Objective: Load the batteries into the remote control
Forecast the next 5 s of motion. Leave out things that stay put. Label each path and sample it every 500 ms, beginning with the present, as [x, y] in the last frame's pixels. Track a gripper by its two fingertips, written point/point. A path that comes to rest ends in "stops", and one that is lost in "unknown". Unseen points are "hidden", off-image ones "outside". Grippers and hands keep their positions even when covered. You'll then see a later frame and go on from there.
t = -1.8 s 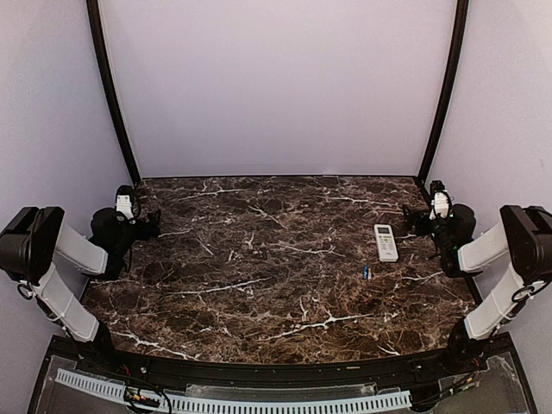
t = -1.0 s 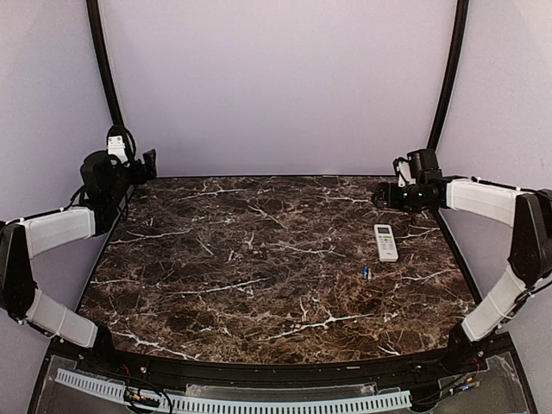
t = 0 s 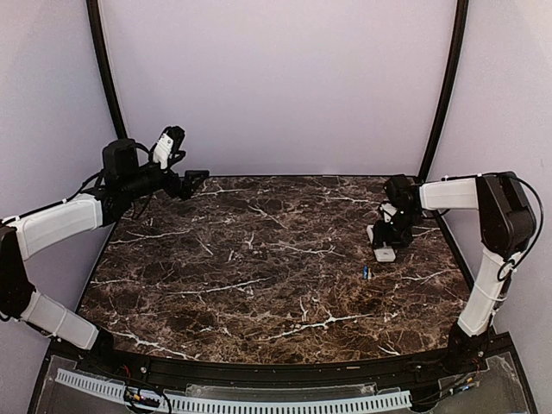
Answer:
white remote control: [380, 242] [327, 250] [282, 257] [278, 257] [280, 245] [282, 233] [282, 231] [279, 230] [273, 228] [270, 222] [270, 224]
white battery cover: hidden hidden hidden hidden [304, 229] [304, 225] [303, 221] [300, 220] [295, 219] [291, 212] [290, 214]
robot's left gripper: [186, 154]/[209, 174] [246, 198]/[247, 239] [263, 231]/[257, 260] [260, 248]/[259, 254] [264, 242]/[264, 248] [268, 247]/[268, 251] [268, 248]/[268, 252] [266, 248]/[266, 253] [261, 218]/[269, 256] [258, 212]/[266, 236] [257, 219]/[264, 240]
robot's right gripper: [374, 246]/[389, 246] [310, 243]/[320, 241] [278, 266]/[285, 261] [276, 263]/[282, 259] [283, 244]/[290, 232] [300, 231]/[303, 222] [298, 234]/[298, 228] [296, 234]/[295, 231] [288, 230]/[289, 230] [283, 222]/[284, 223] [284, 223]/[288, 223]

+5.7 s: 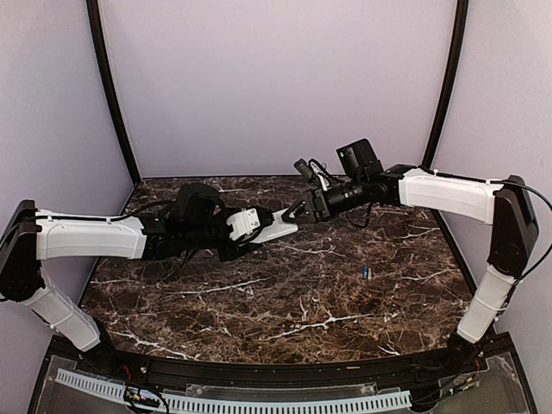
robot's right gripper: [283, 219]/[294, 218] [278, 228]/[280, 228] [287, 227]/[289, 227] [295, 225]/[299, 225] [298, 219]/[301, 220] [292, 224]/[296, 224] [292, 225]/[294, 225] [292, 224]/[293, 225] [281, 228]/[288, 229] [277, 232]/[280, 232] [287, 233]/[289, 233]

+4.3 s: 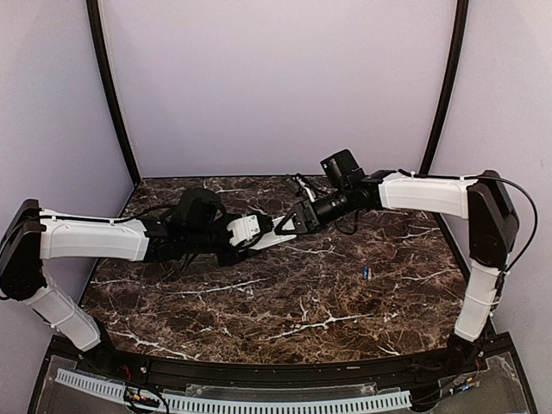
white remote control: [267, 234] [269, 235] [263, 236] [263, 237] [262, 239] [259, 244] [258, 247] [257, 247] [258, 248] [257, 250] [254, 262]
white battery cover: [285, 227] [287, 228] [281, 230] [281, 231] [279, 233] [278, 238] [277, 242] [277, 241] [278, 241] [279, 243] [287, 253]
robot's left gripper: [254, 230]/[260, 251] [254, 229]/[260, 251] [249, 231]/[255, 252] [249, 232]/[254, 253] [249, 234]/[255, 255] [247, 244]/[252, 264] stops
robot's right gripper: [276, 232]/[283, 233] [283, 232]/[285, 233] [302, 227]/[304, 227] [297, 226]/[300, 227] [288, 233]/[290, 234] [284, 238]/[286, 238] [284, 236]/[290, 236] [278, 236]/[285, 236] [276, 239]/[278, 239] [277, 240]/[277, 240] [286, 224]/[286, 224]

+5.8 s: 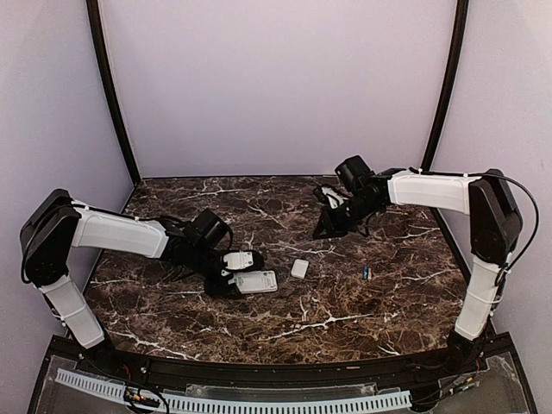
white remote control: [250, 282] [258, 292] [257, 295] [256, 296] [256, 296] [256, 296] [256, 296] [257, 296] [260, 295] [268, 292] [270, 293]
silver and orange battery: [369, 273] [369, 273] [369, 273] [369, 273] hidden hidden hidden hidden [349, 240] [333, 248] [309, 269]
robot's left gripper: [239, 278]/[241, 296] [247, 288]/[247, 306] [248, 286]/[248, 310] [247, 277]/[248, 301] [245, 266]/[249, 290] [245, 265]/[249, 289] [243, 269]/[246, 294] [244, 283]/[246, 308] [247, 287]/[249, 303] [254, 289]/[261, 304] [245, 289]/[257, 311]
robot's right gripper: [314, 237]/[316, 237] [337, 242]/[344, 241] [356, 260]/[362, 259] [362, 267]/[369, 267] [370, 272]/[375, 271] [373, 276]/[375, 276] [376, 271]/[378, 271] [361, 239]/[363, 238] [349, 236]/[351, 236] [335, 246]/[337, 246] [307, 271]/[309, 271]

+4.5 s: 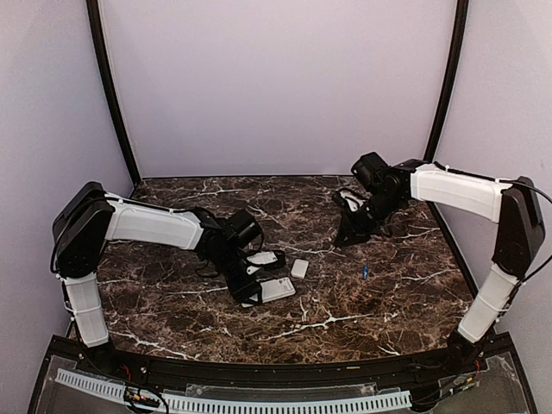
silver and orange battery: [335, 247] [310, 269] [294, 280] [290, 289] stops
robot's right gripper: [336, 245]/[338, 245] [309, 270]/[311, 270] [295, 283]/[297, 282] [292, 290]/[294, 290] [290, 290]/[291, 290] [289, 290]/[291, 290] [287, 290]/[289, 290] [288, 289]/[290, 289] [285, 287]/[290, 287] [281, 283]/[289, 282] [291, 280]/[299, 279]

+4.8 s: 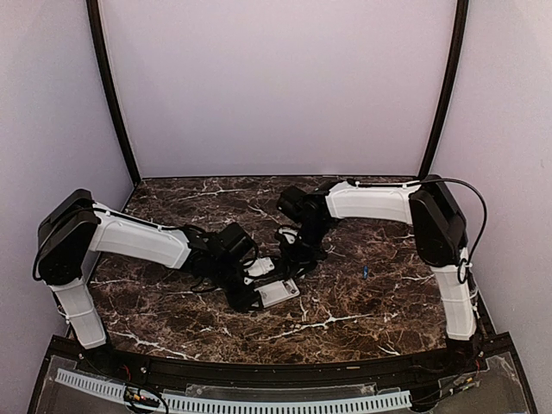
silver and orange battery: [289, 287] [290, 288] [292, 288] [291, 289] [291, 289] [291, 289] [294, 293] [302, 302] [313, 305] [321, 305] hidden
robot's right gripper: [286, 279]/[293, 278] [292, 286]/[298, 285] [294, 290]/[298, 290] [292, 290]/[293, 290] [291, 291]/[294, 291] [291, 292]/[293, 292] [289, 291]/[291, 291] [287, 289]/[292, 289] [287, 277]/[295, 276] [321, 298]/[336, 297] [318, 311]/[327, 310]

